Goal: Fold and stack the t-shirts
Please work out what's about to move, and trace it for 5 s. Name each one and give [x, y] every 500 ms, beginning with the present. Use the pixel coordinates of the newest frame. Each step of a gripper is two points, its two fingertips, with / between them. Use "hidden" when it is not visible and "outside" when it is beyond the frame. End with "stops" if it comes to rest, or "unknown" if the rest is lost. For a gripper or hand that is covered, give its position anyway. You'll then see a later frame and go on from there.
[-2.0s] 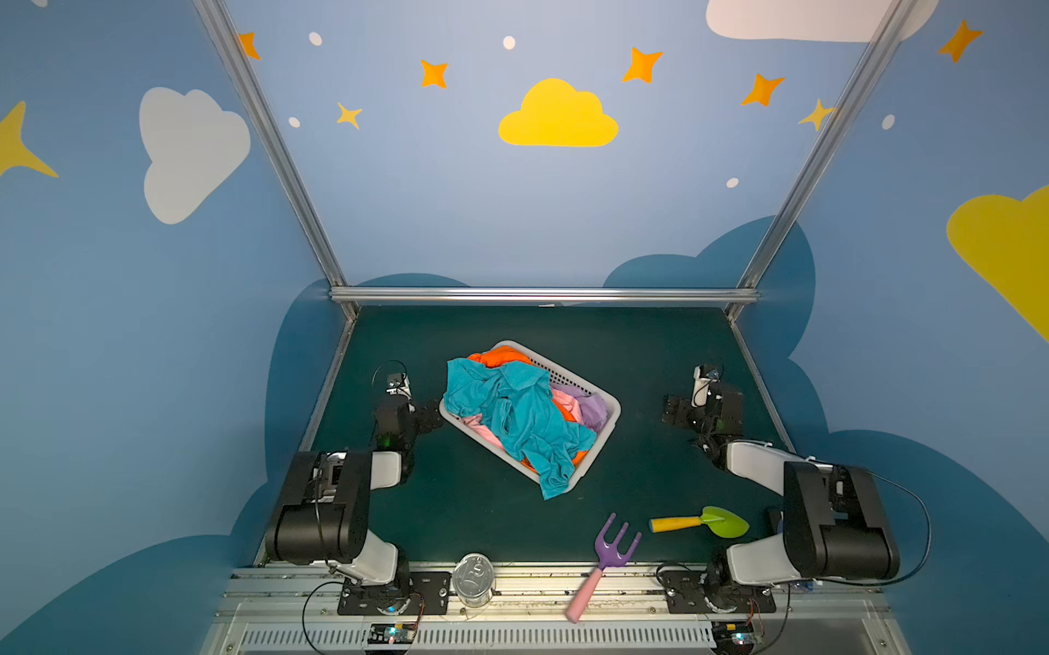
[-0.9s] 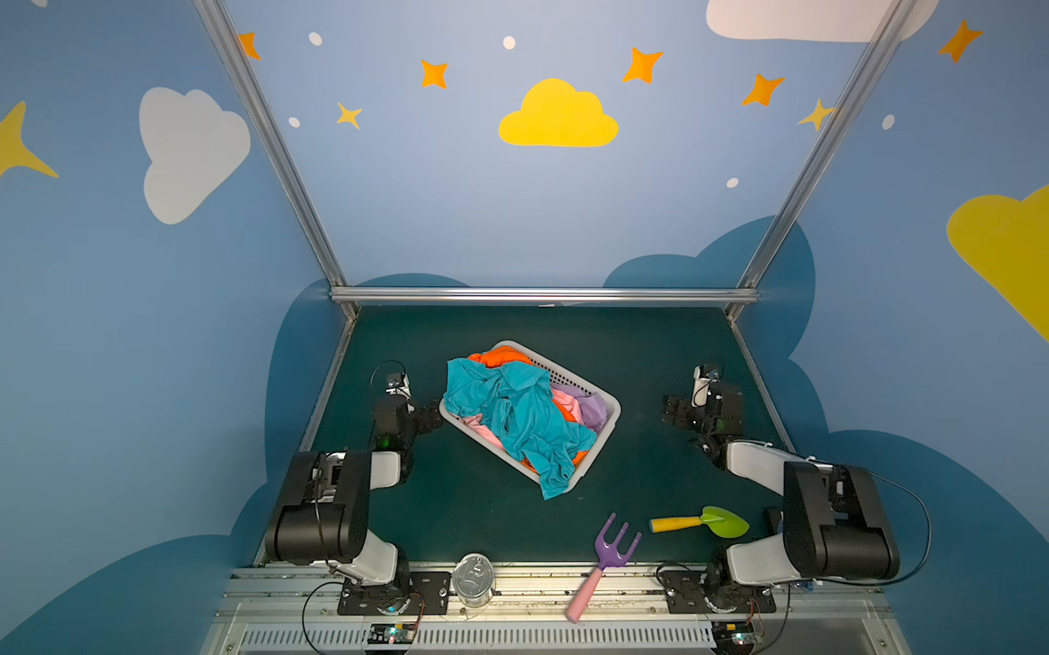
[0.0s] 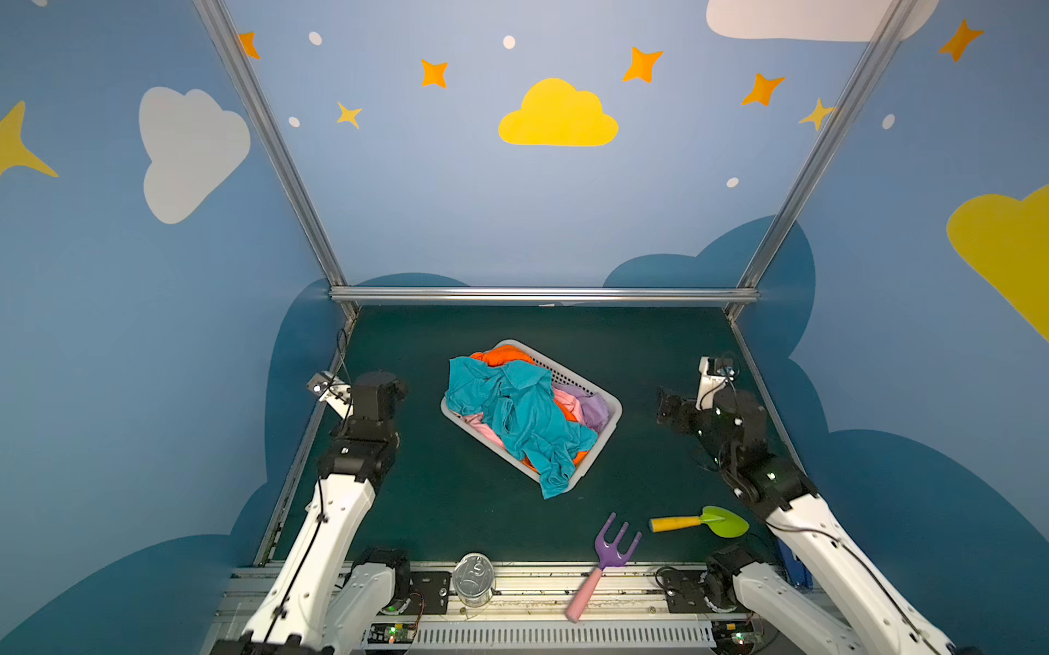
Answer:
teal t-shirt: [521, 416] [521, 416] [536, 405] [574, 377] [611, 349] [540, 386] [469, 422] [493, 446] [500, 452] stops
white laundry basket: [531, 416] [531, 416] [545, 414] [581, 409] [616, 404] [616, 404] [616, 404] [616, 404] [653, 386] [703, 362] [718, 350]
orange t-shirt: [531, 404] [531, 404] [544, 404] [575, 402] [606, 400] [606, 400] [606, 400] [606, 400] [644, 380] [695, 354] [706, 340]
left gripper: [402, 383]/[405, 396] [430, 415]/[434, 430] [474, 416]/[481, 430] [517, 397]/[522, 409] [559, 378]/[564, 388] [501, 383]/[506, 400] [443, 388]/[448, 411] [463, 398]/[462, 419] [475, 400]/[470, 422] [483, 400]/[475, 422] [489, 398]/[481, 420]
right gripper: [659, 419]/[662, 395] [610, 437]/[609, 416] [569, 409]/[565, 393] [595, 352]/[591, 339] [621, 295]/[618, 285] [552, 320]/[548, 311] [483, 346]/[479, 337] [544, 411]/[538, 399] [598, 401]/[592, 390] [649, 364]/[644, 355] [656, 355]/[651, 347]

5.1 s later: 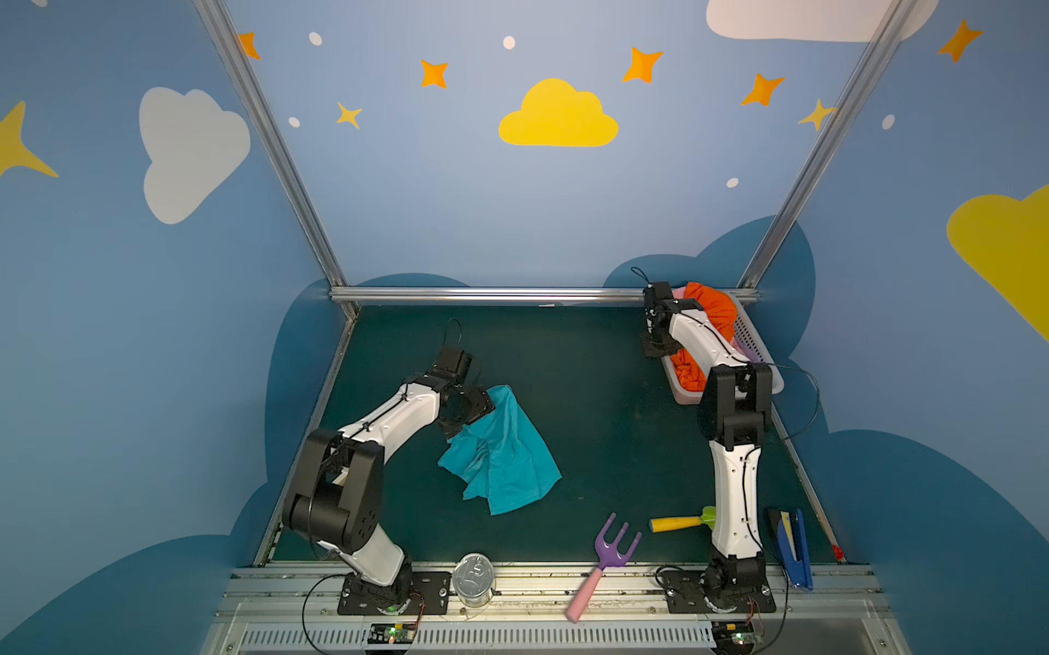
teal t-shirt: [500, 452] [500, 452] [500, 452] [500, 452] [500, 449] [502, 434] [530, 393] [535, 373] [528, 403] [538, 426] [538, 426]
left gripper: [490, 398]/[482, 419] [500, 396]/[490, 418] [497, 409]/[483, 429] [480, 442]/[468, 455] [475, 445]/[468, 452] [464, 403]/[459, 409] [426, 344]/[423, 353] [389, 327]/[385, 337] [398, 323]/[390, 334] [457, 294]/[439, 308] [466, 345]/[447, 358]
right gripper: [657, 354]/[652, 346] [662, 350]/[657, 342] [645, 365]/[640, 352] [568, 440]/[560, 419] [534, 484]/[525, 471] [567, 418]/[562, 409] [656, 350]/[653, 339] [710, 330]/[707, 319] [675, 344]/[671, 333] [630, 358]/[622, 339] [601, 406]/[591, 385]

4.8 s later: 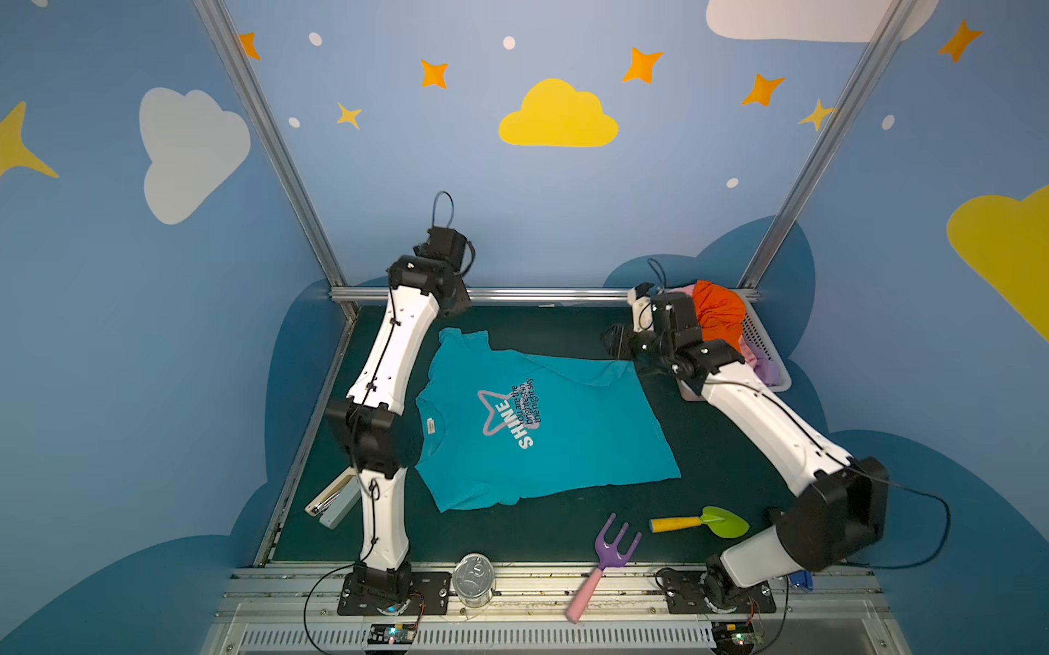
left gripper: [469, 301]/[451, 313] [461, 431]/[439, 447] [461, 452]/[439, 467] [452, 434]/[441, 443] stops
right gripper: [615, 355]/[608, 334] [574, 506]/[557, 486] [510, 526]/[495, 509] [480, 518]/[470, 507] [488, 487]/[480, 479] [493, 495]/[481, 480] [484, 500]/[471, 483] [485, 485]/[476, 474] [496, 483]/[489, 475] [511, 497]/[503, 488] [519, 498]/[508, 487]

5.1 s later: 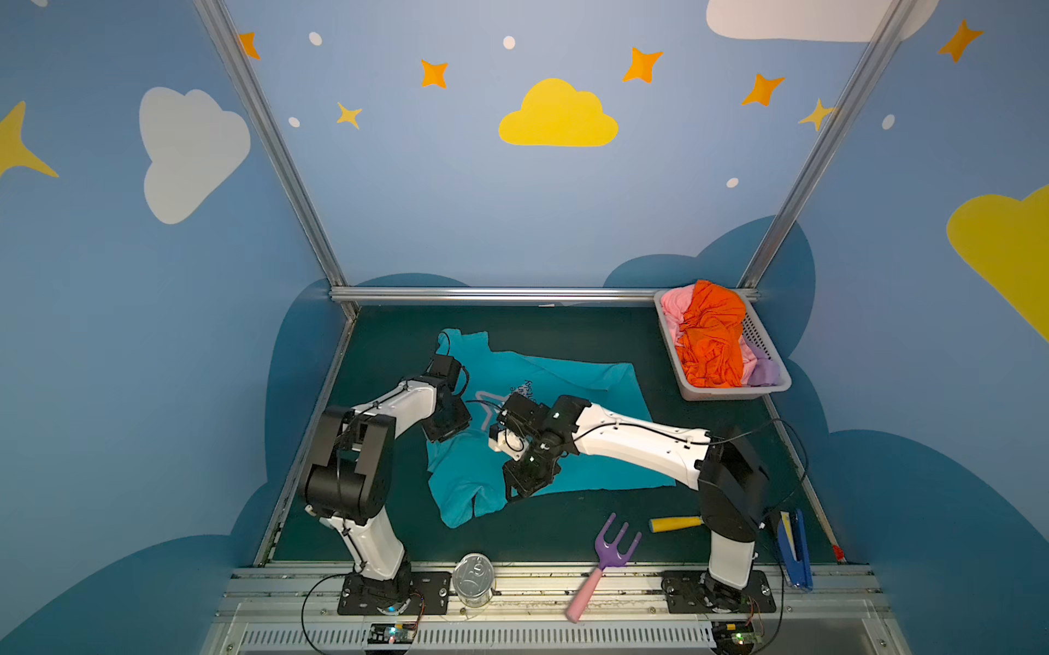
left gripper: [452, 431]/[443, 437] [449, 445]/[439, 452] [449, 440]/[439, 447] [449, 440]/[439, 447] [449, 440]/[439, 447] [449, 440]/[439, 447] [449, 440]/[439, 447] [449, 440]/[439, 447] [450, 443]/[440, 450] [447, 451]/[437, 458] [432, 458]/[422, 465]
right gripper: [521, 498]/[510, 486] [490, 540]/[474, 522] [478, 515]/[470, 506] [511, 509]/[500, 496] [498, 520]/[486, 505] [501, 522]/[489, 510] [511, 525]/[501, 514] [534, 520]/[522, 507] [561, 474]/[548, 456] [593, 432]/[580, 415] [618, 397]/[599, 393]

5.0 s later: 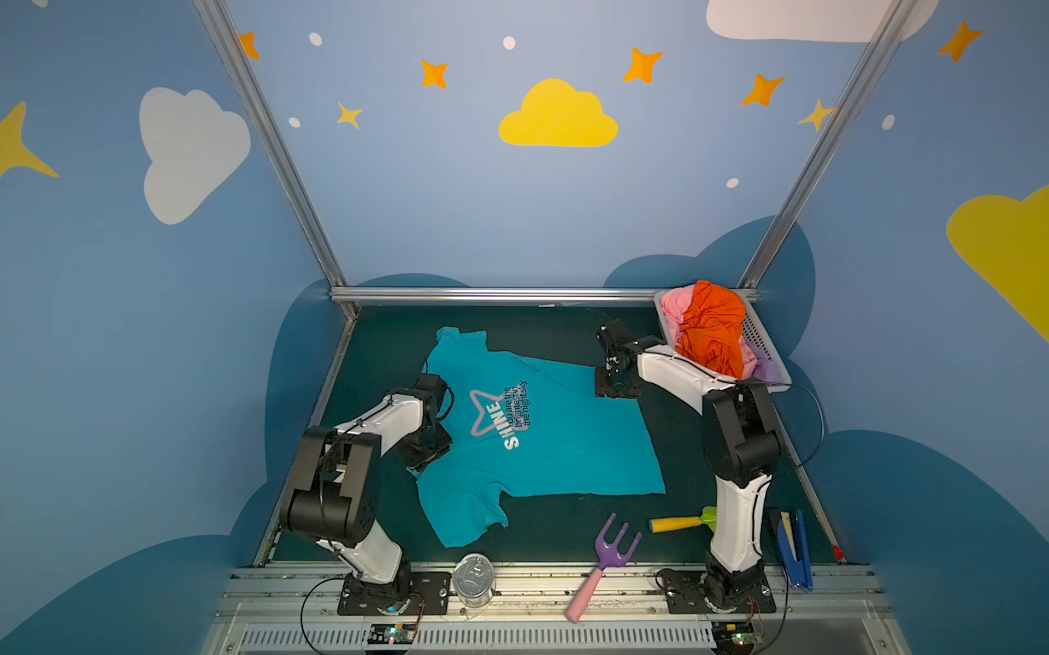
left gripper: [431, 458]/[421, 465] [431, 437]/[421, 443] [431, 440]/[421, 447] [431, 440]/[421, 447] [438, 424]/[416, 436] [449, 360]/[422, 377] [453, 353]/[427, 369] [449, 352]/[428, 365] [442, 352]/[429, 361] [434, 353]/[428, 358] [426, 355]/[420, 360]
right gripper: [620, 395]/[600, 391] [614, 390]/[601, 384] [608, 386]/[600, 382] [627, 336]/[620, 328] [624, 323]/[616, 305] [612, 329]/[604, 310] [605, 339]/[598, 321] [612, 341]/[605, 326] [614, 341]/[608, 330] [618, 338]/[613, 332] [624, 327]/[620, 321]

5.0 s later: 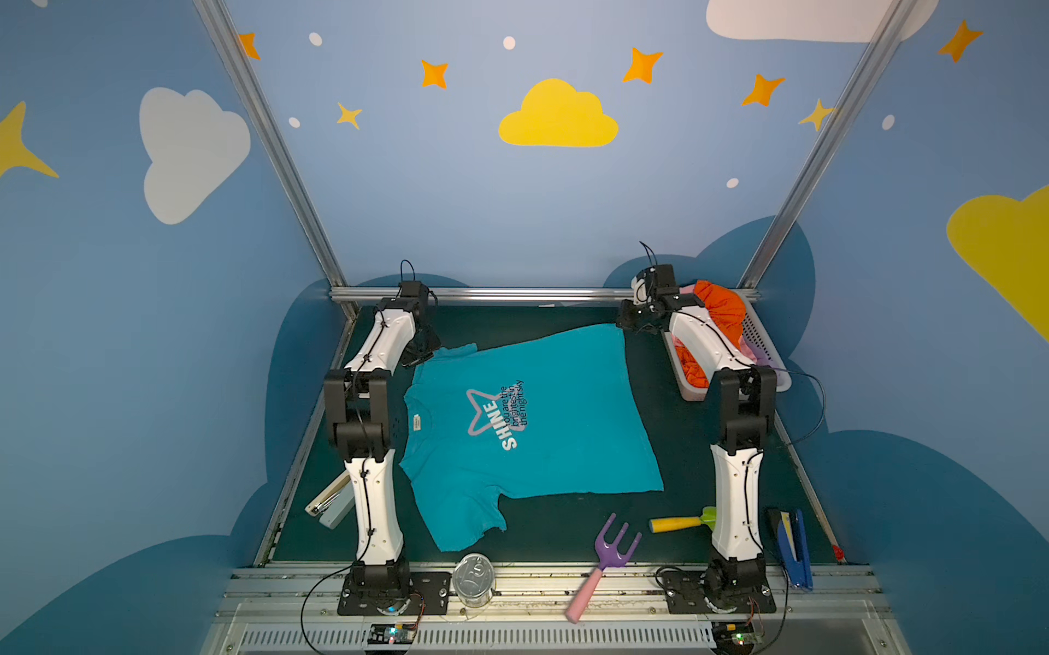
teal t-shirt: [524, 427] [523, 437] [521, 447] stops
left gripper: [426, 355]/[420, 360] [416, 377]/[410, 382] [421, 414]/[415, 419] [429, 411]/[411, 421] [446, 378]/[420, 391] [503, 375]/[485, 383] [496, 379]/[488, 384] [503, 376]/[494, 381] [510, 377]/[502, 382] [503, 387]/[495, 392] [518, 408]/[510, 413]
right gripper: [624, 327]/[620, 321] [639, 346]/[634, 339] [641, 372]/[636, 365] [644, 388]/[636, 377] [654, 395]/[644, 380] [646, 404]/[639, 385] [646, 405]/[639, 385] [646, 407]/[639, 387] [644, 410]/[638, 391] [638, 411]/[632, 398] [633, 411]/[626, 400]

